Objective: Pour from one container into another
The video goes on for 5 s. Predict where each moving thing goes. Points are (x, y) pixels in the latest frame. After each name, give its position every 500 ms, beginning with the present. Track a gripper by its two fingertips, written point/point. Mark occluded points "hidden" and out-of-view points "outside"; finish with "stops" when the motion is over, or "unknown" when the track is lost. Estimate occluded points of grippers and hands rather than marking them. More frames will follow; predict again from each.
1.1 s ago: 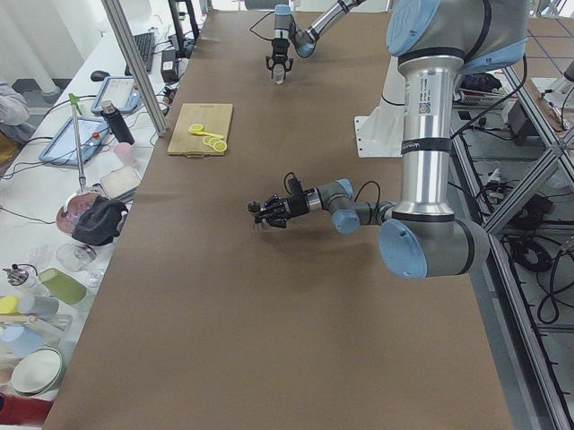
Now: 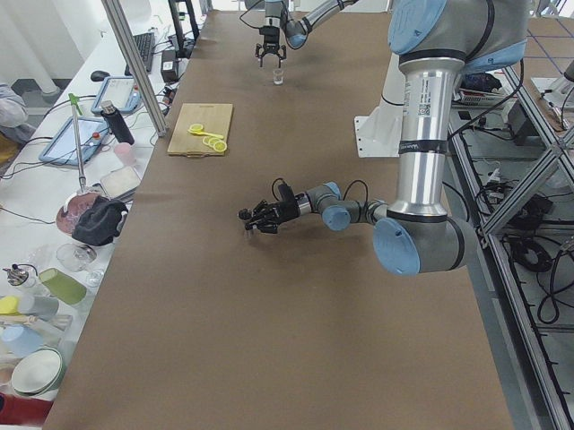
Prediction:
robot's left gripper: (246, 228)/(244, 224) (244, 229)/(242, 224) (244, 229)/(242, 224) (244, 228)/(243, 224) (246, 231)/(243, 221) (252, 231)/(245, 210) (260, 215)/(255, 195) (269, 201)/(265, 180) (269, 188)/(265, 169) (253, 174)/(256, 158) (223, 176)/(232, 159)
robot's right gripper: (280, 71)/(263, 70) (271, 60)/(255, 58) (256, 43)/(243, 38) (252, 29)/(243, 21) (257, 17)/(251, 9) (273, 10)/(270, 2) (288, 13)/(286, 5) (289, 15)/(287, 7) (291, 15)/(289, 7) (291, 15)/(291, 7) (285, 14)/(287, 5)

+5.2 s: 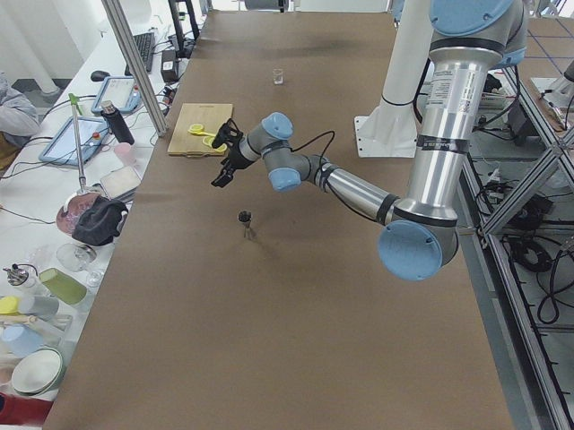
robot's left gripper: (215, 184)/(224, 166) (201, 240)/(207, 216) (214, 287)/(216, 259) (239, 319)/(242, 287) (266, 323)/(268, 290) (273, 317)/(276, 285) (274, 316)/(279, 284) (265, 296)/(268, 265) (266, 296)/(267, 265) (263, 296)/(264, 265) (259, 296)/(261, 265)

